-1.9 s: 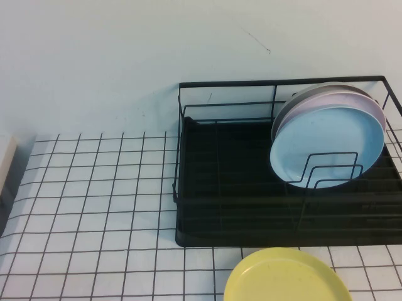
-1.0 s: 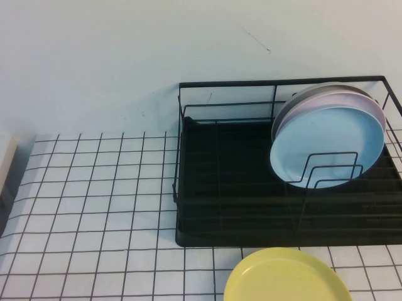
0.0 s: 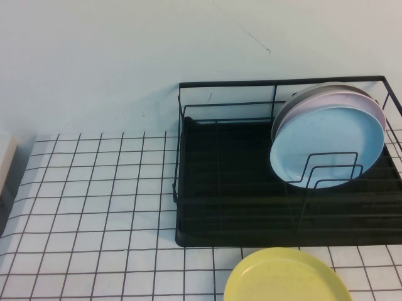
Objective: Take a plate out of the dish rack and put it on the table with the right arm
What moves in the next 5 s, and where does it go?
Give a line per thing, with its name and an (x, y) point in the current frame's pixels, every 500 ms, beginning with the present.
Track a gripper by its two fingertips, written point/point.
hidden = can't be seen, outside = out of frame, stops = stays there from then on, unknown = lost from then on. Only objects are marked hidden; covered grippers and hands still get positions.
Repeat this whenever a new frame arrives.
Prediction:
light blue plate: (327, 147) (327, 147) (327, 147) (327, 147) (327, 147) (327, 147) (330, 122) (339, 60) (333, 85) (317, 169) (301, 253)
black robot gripper: outside outside outside (384, 137)/(401, 107) (364, 131)/(379, 99) (348, 131)/(361, 100) (351, 108)/(361, 87) (381, 45)/(386, 42) (379, 73)/(382, 77) (356, 160)/(359, 166) (332, 248)/(336, 254)

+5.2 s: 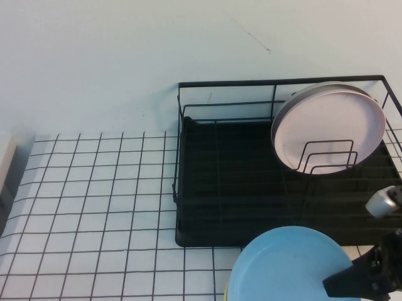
light blue plate: (295, 287) (294, 296) (290, 299) stops
black robot gripper: (323, 283)/(327, 290) (357, 263)/(364, 274) (369, 226)/(376, 236) outside outside outside outside outside outside outside outside

